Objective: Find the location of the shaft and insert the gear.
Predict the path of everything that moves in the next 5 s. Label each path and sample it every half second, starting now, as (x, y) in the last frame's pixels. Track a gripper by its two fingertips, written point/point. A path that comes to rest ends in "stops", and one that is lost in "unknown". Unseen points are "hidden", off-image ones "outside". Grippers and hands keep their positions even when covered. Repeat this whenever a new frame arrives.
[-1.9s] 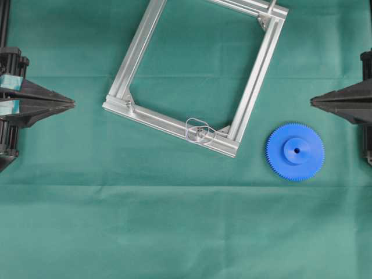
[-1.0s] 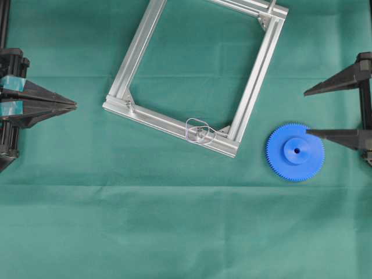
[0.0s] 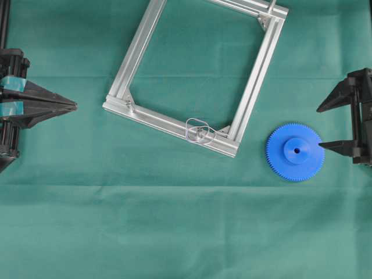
blue plastic gear: (295, 152) (295, 152) (295, 152) (295, 152) (295, 152) (295, 152) (295, 152) (292, 151) (284, 146) (258, 143) (220, 135)
robot's right gripper: (308, 145)/(311, 104) (304, 153)/(306, 113) (294, 163)/(296, 126) (289, 166)/(291, 131) (285, 167)/(288, 132) (286, 167)/(289, 133) (288, 163)/(291, 136) (283, 161)/(286, 134) (274, 156)/(277, 126) (247, 153)/(252, 123) (205, 143)/(211, 112)

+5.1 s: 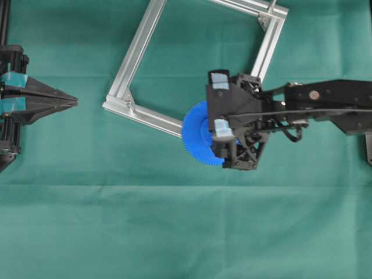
blue plastic gear: (213, 133) (206, 130) (199, 131) (185, 128) (185, 117) (189, 112) (201, 113) (199, 130) stops
robot's right gripper: (200, 141)/(207, 111) (191, 136)/(198, 107) (184, 137)/(191, 108) (170, 134)/(177, 104) (170, 122)/(178, 93) (176, 116)/(185, 87) (189, 117)/(199, 89) (186, 139)/(193, 109) stops

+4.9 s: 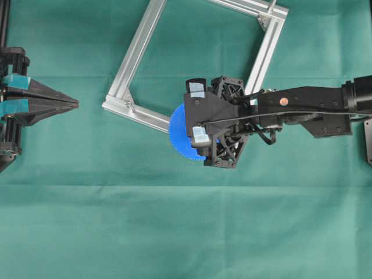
robot's right gripper: (185, 140)/(192, 111) (185, 137)/(193, 108) (187, 134)/(195, 105) (184, 135)/(193, 106) (186, 137)/(194, 109) (189, 139)/(197, 112) (186, 142)/(197, 108) (180, 134)/(190, 97) (185, 130)/(195, 92) (212, 133)/(222, 95) (239, 133)/(248, 95)

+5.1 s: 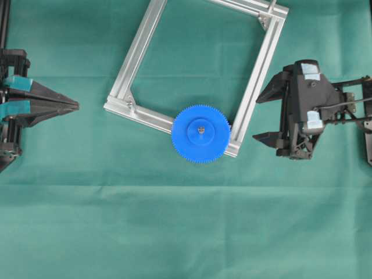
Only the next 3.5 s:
robot's right gripper: (242, 133)/(251, 95) (255, 134)/(263, 96) (259, 134)/(268, 97) stops

